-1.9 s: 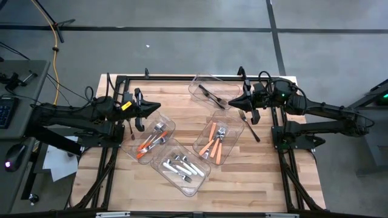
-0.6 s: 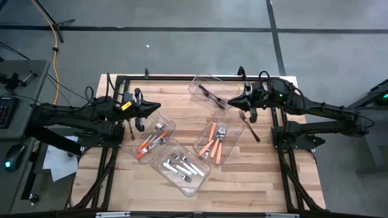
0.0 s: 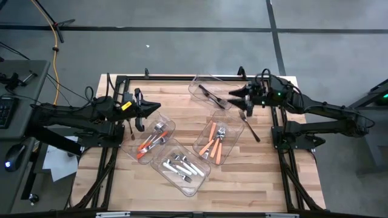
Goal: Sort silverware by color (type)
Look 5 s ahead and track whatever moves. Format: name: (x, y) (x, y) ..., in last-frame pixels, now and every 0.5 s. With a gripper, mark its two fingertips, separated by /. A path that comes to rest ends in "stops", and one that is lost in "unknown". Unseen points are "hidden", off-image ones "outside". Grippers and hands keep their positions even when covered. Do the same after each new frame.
dark metal fork: (249, 125) (249, 125) (249, 125) (249, 125) (249, 125) (249, 125) (250, 125) (251, 124) (252, 124) (244, 106) (236, 89)
robot's right gripper: (227, 101)/(228, 94) (246, 91)/(254, 87) (243, 109)/(249, 105) (240, 110)/(245, 105) (240, 112)/(244, 107) (239, 113)/(243, 107) (238, 114)/(242, 109) (240, 111)/(240, 111) (240, 110)/(240, 110) (242, 83)/(242, 83) (239, 59)/(239, 59)

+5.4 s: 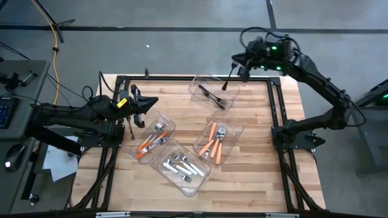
dark metal fork: (230, 75) (221, 82) (219, 87) (218, 92) (217, 98) (217, 99) stops
robot's right gripper: (233, 59)/(233, 59) (216, 66)/(216, 66) (217, 80)/(217, 80) (213, 86)/(213, 86) (207, 87)/(207, 87) (206, 90)/(206, 90) (205, 92)/(208, 89) (208, 92)/(212, 86) (218, 88)/(222, 81) (224, 102)/(225, 96) (226, 111)/(225, 102)

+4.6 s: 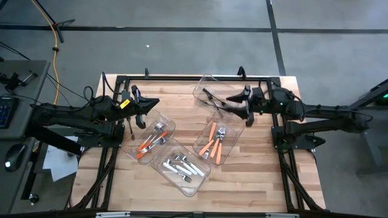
robot's left gripper: (159, 100)/(159, 100) (159, 100)/(159, 100) (159, 100)/(159, 100) (159, 100)/(159, 100) (159, 99)/(159, 99) (159, 95)/(161, 99) (138, 94)/(145, 98) (129, 100)/(135, 105) (125, 108)/(130, 113) (124, 107)/(128, 113) (124, 113)/(126, 115)

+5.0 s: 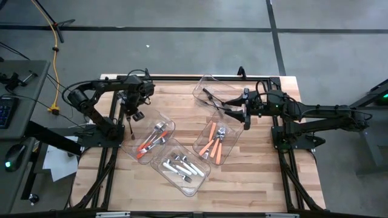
dark metal fork: (130, 125) (130, 125) (130, 125) (129, 125) (127, 122) (134, 113) (141, 107) (150, 102) (155, 100) stops
robot's left gripper: (124, 113)/(126, 115) (129, 116)/(129, 116) (128, 116)/(128, 116) (124, 119)/(124, 119) (127, 116)/(127, 116) (135, 106)/(135, 106) (139, 102)/(139, 102) (146, 96)/(146, 96) (152, 92)/(152, 92) (152, 87)/(152, 87) (151, 92)/(154, 90)

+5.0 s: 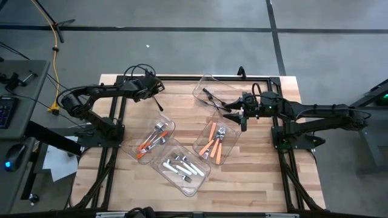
dark metal fork: (155, 100) (156, 100) (154, 99) (159, 96) (165, 92) (170, 88) (171, 96) (172, 102) (188, 103) (196, 105) (196, 105)
robot's left gripper: (151, 92)/(154, 90) (152, 97)/(157, 95) (152, 100)/(154, 99) (154, 97)/(154, 97) (159, 88)/(159, 88) (172, 85)/(172, 85) (173, 95)/(173, 95) (173, 100)/(173, 100) (191, 103)/(191, 103) (199, 104)/(199, 104) (199, 102)/(199, 103)
robot's right gripper: (223, 115)/(224, 107) (221, 117)/(222, 110) (221, 117)/(222, 110) (221, 117)/(222, 110) (221, 117)/(222, 110) (221, 117)/(222, 110) (220, 115)/(221, 108) (220, 113)/(221, 107) (204, 111)/(205, 105) (190, 112)/(191, 105) (191, 109)/(191, 108)

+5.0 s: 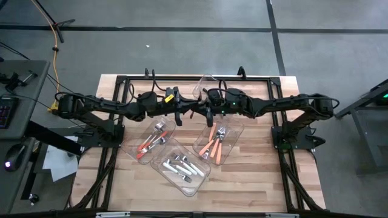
dark metal fork: (196, 105) (203, 104) (218, 102) (221, 102) (221, 102) (220, 99) (218, 92) (218, 86) (216, 94) (215, 99) (215, 100)
robot's left gripper: (199, 102)/(199, 103) (195, 100)/(195, 103) (172, 101)/(172, 105) (168, 108)/(168, 108) stops
robot's right gripper: (191, 109)/(191, 108) (196, 110)/(196, 109) (216, 105)/(217, 105) (217, 105)/(217, 105) (217, 106)/(217, 106) (216, 104)/(216, 104) (215, 92)/(215, 92) (220, 89)/(220, 89) (220, 99)/(220, 99) (218, 99)/(218, 99) (218, 102)/(218, 101)

